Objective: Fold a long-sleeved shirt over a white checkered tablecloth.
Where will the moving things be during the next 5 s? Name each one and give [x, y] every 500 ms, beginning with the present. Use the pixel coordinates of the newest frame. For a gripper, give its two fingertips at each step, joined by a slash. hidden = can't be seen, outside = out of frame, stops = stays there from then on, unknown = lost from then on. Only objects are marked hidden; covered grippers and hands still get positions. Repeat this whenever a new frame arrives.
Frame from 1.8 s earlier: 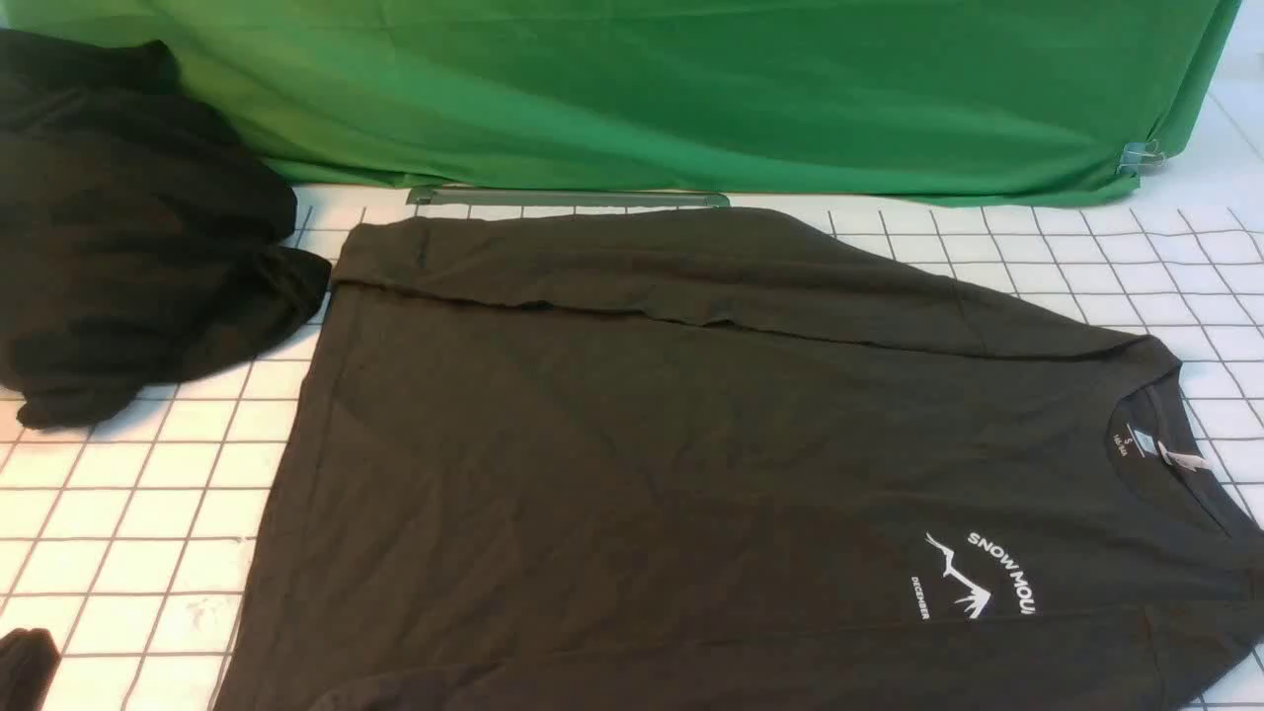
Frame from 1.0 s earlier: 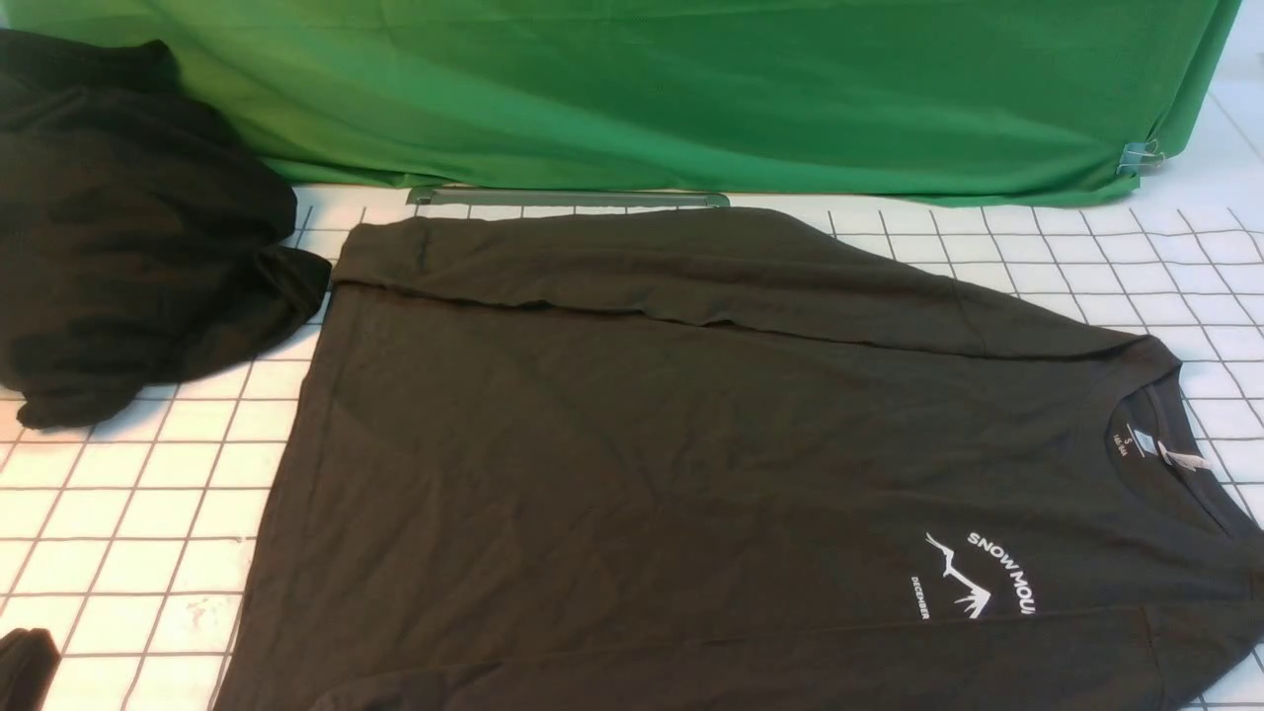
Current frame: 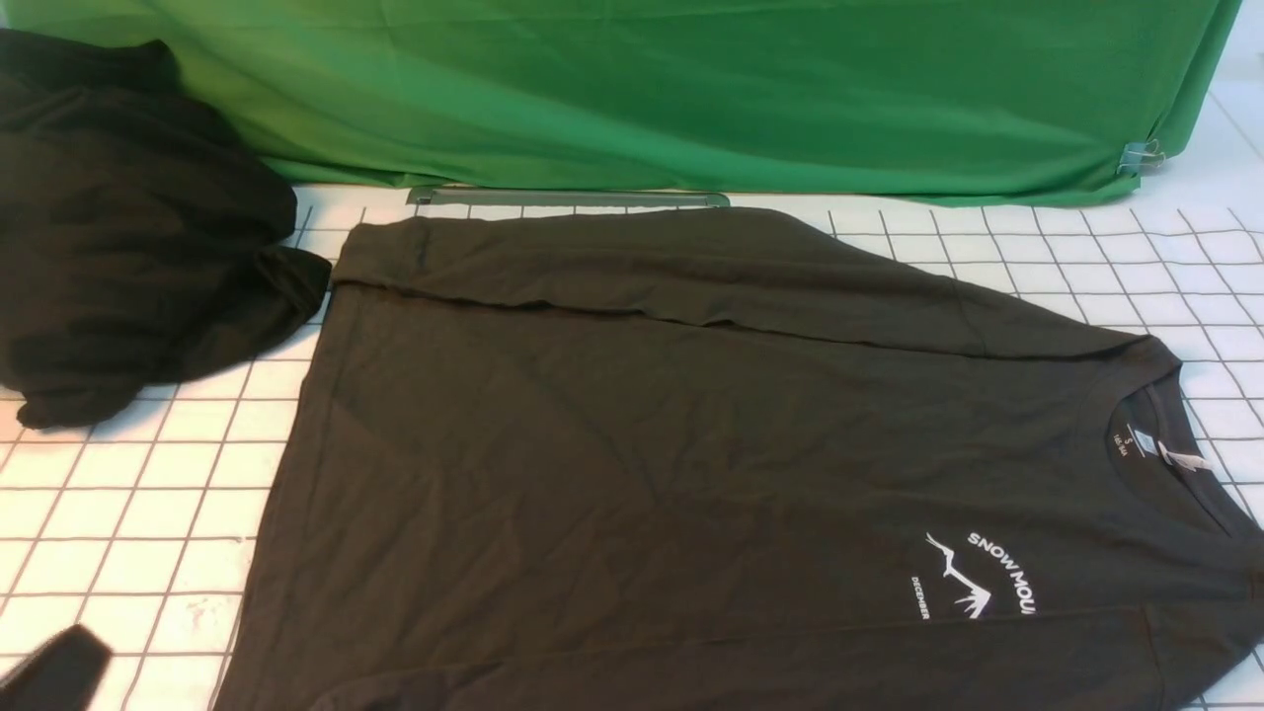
robot's left gripper: [80, 650]/[81, 649] [96, 619]/[96, 618] [79, 578]/[79, 578] outside/[242, 709] outside outside outside [230, 373]/[233, 372] [312, 413]/[317, 411] [286, 278]/[345, 261] [376, 292]/[414, 272]

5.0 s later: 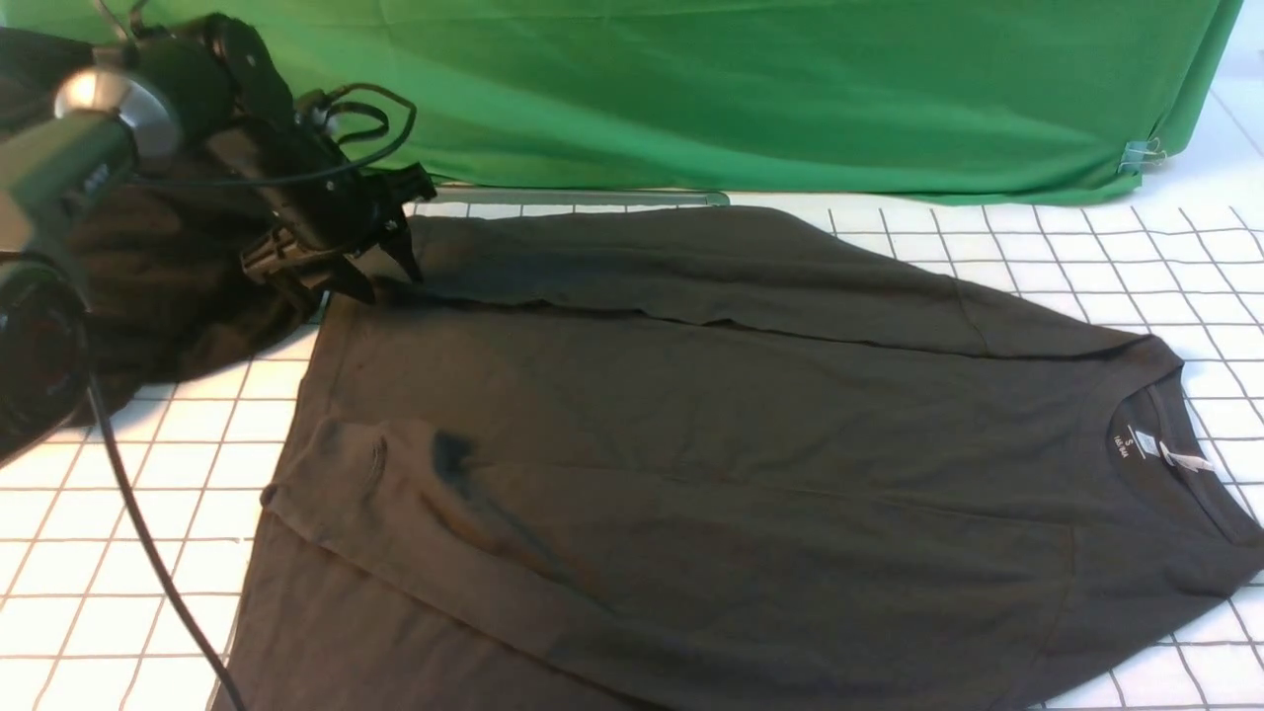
robot's left gripper: [376, 292]/[414, 272] [384, 282]/[399, 275] [397, 124]/[399, 123] [377, 401]/[379, 400] [301, 546]/[340, 532] [260, 519]/[352, 495] [287, 541]/[319, 533] [266, 555]/[277, 551] [130, 636]/[239, 614] outside outside

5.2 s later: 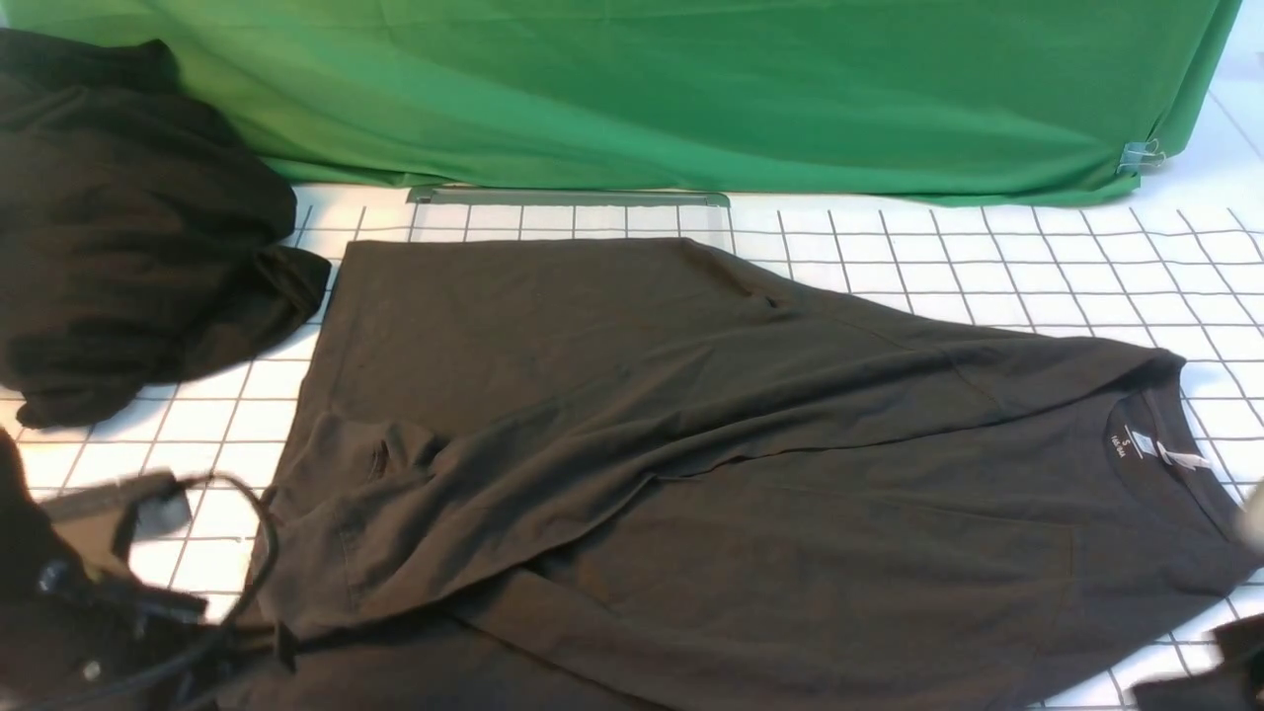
dark long-sleeved shirt: [707, 496] [707, 496] [707, 496] [707, 492] [710, 437] [706, 400] [699, 375] [691, 350] stops
robot's left gripper: outside outside outside [200, 662]/[203, 661] [217, 453]/[220, 453] [272, 291]/[274, 290] [328, 216]/[329, 215] [334, 239]/[336, 238] [306, 230]/[308, 229] [256, 196]/[310, 174] [302, 137]/[326, 128]
robot's right gripper: [1148, 700]/[1220, 660] outside outside outside [913, 508]/[917, 502] [832, 318]/[836, 314] [816, 264]/[820, 261] [799, 266]/[803, 263] [768, 224]/[786, 213] [817, 200]/[866, 173] outside

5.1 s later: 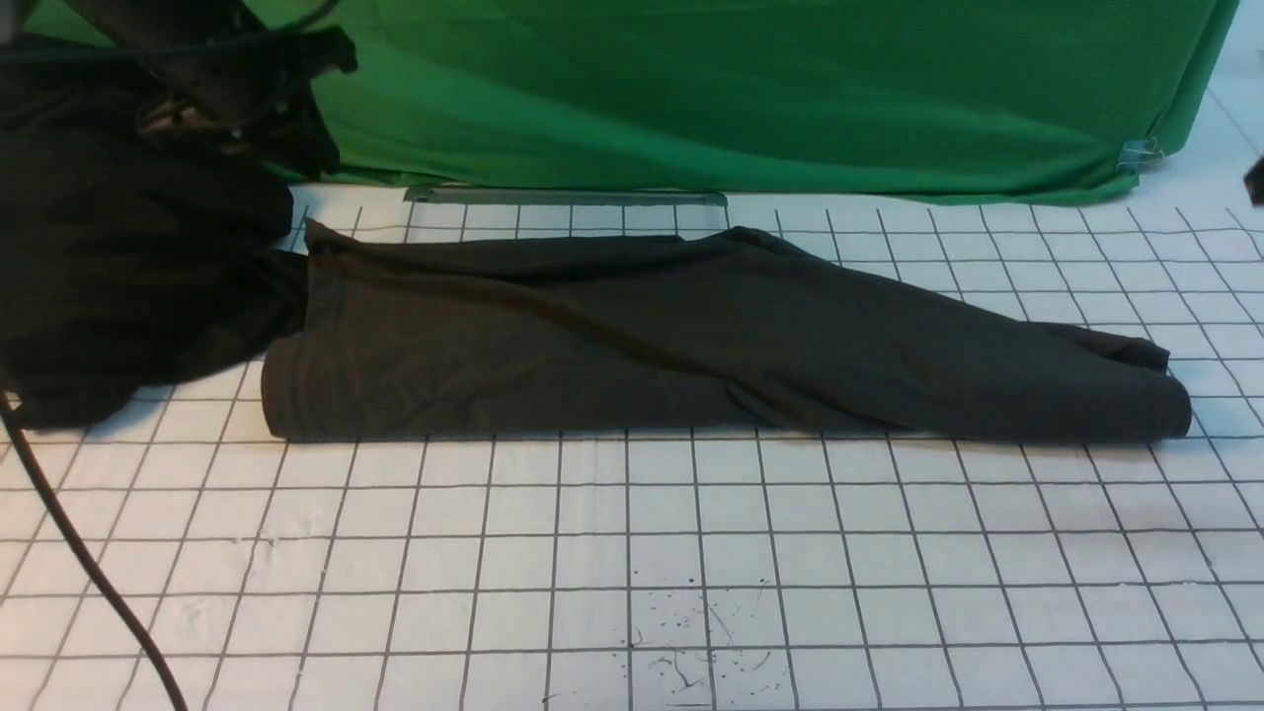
dark long-sleeved shirt: [687, 344] [687, 343] [687, 342] [687, 342] [687, 342] [687, 342] [689, 342] [695, 343] [704, 345] [714, 347] [715, 348]
robot's left gripper: [320, 162]/[330, 158] [384, 282]/[384, 282] [399, 169]/[399, 169] [396, 179]/[396, 179] [395, 179]/[395, 179] [392, 183]/[392, 183] [391, 180]/[392, 180] [391, 179]/[391, 179] [380, 190]/[380, 190] [385, 202]/[390, 200] [340, 220]/[364, 212]
robot's right gripper: outside [1214, 398]/[1220, 399] [1209, 390]/[1222, 391] [1161, 372]/[1211, 378] [1133, 375]/[1165, 379] [1119, 378]/[1157, 379] [1106, 398]/[1152, 400] [1178, 325]/[1187, 325] [1142, 347]/[1203, 347] [1173, 338]/[1256, 352] [1139, 412]/[1185, 419]

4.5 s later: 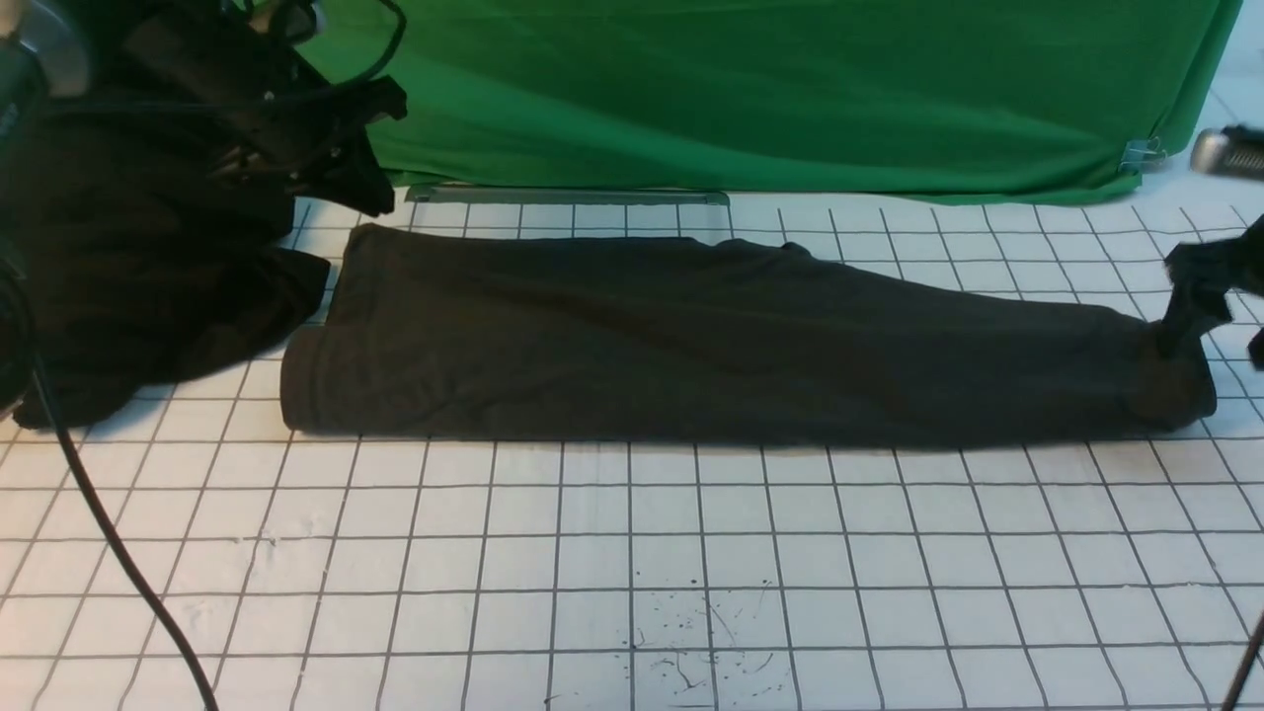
dark long-sleeved shirt: [715, 348] [715, 348] [715, 348] [730, 355] [818, 385] [928, 419] [876, 421] [840, 431] [839, 433] [845, 437] [858, 448]
robot's left gripper: [381, 203]/[386, 201] [343, 219]/[369, 209] [286, 375]/[332, 360] [325, 419]/[347, 411] [327, 385]/[336, 381] [334, 294]/[390, 277] [339, 262]/[395, 245] [339, 246]/[394, 231] [373, 416]/[429, 403] [509, 543]/[574, 536] [571, 527]/[605, 519]
robot's right gripper: [1165, 348]/[1247, 362] [1143, 413]/[1179, 419] [1156, 417]/[1158, 417] [1159, 418]/[1161, 418] outside outside [943, 193]/[948, 193] [635, 389]/[709, 377] [1022, 337]/[1119, 317] [1056, 586]/[1152, 575] [1053, 548]/[1076, 544]

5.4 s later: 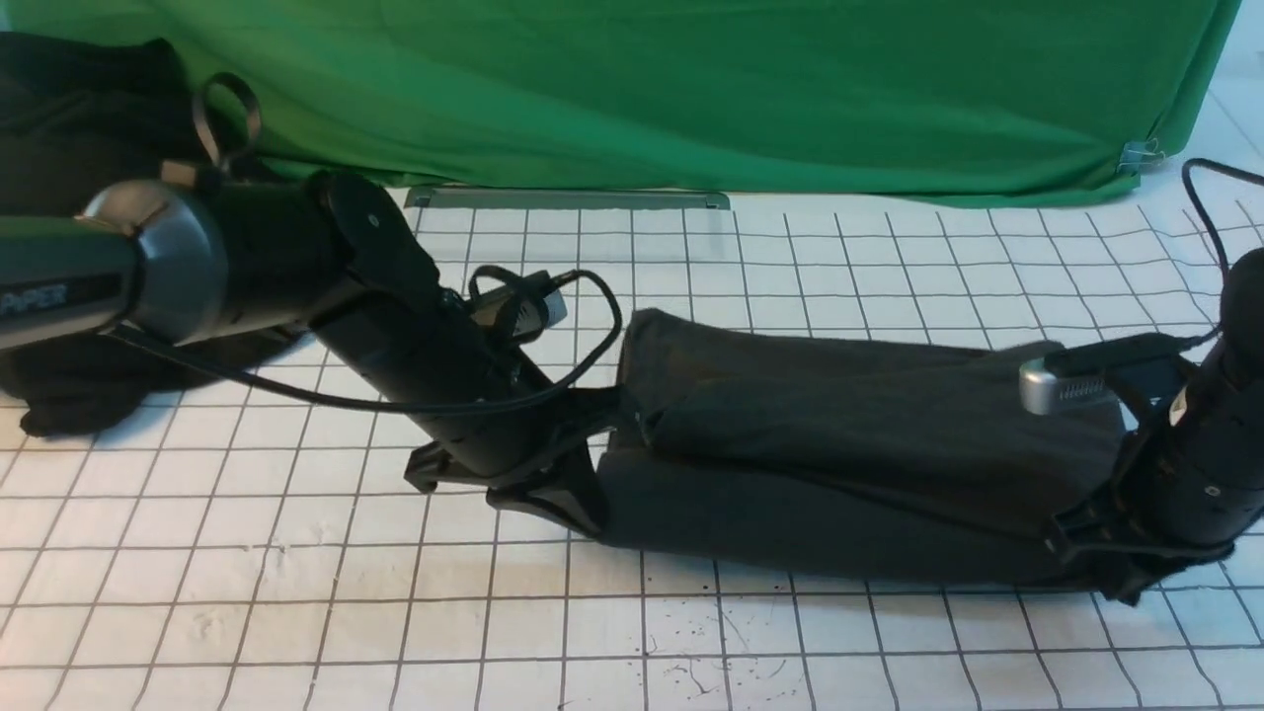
dark long-sleeved shirt: [869, 456] [883, 523] stops
robot's left gripper: [597, 523]/[598, 522] [627, 655]/[628, 655] [593, 622]/[624, 623] [537, 516]/[618, 526] [552, 480]/[581, 484] [574, 451]/[577, 452] [568, 429]/[569, 429] [573, 399]/[574, 399] [541, 368]/[542, 368] [342, 456]/[343, 457] [218, 524]/[219, 525]
robot's right gripper: [1106, 579]/[1114, 577] [1126, 655]/[1137, 653] [1116, 616]/[1206, 598] outside outside outside outside outside outside stops

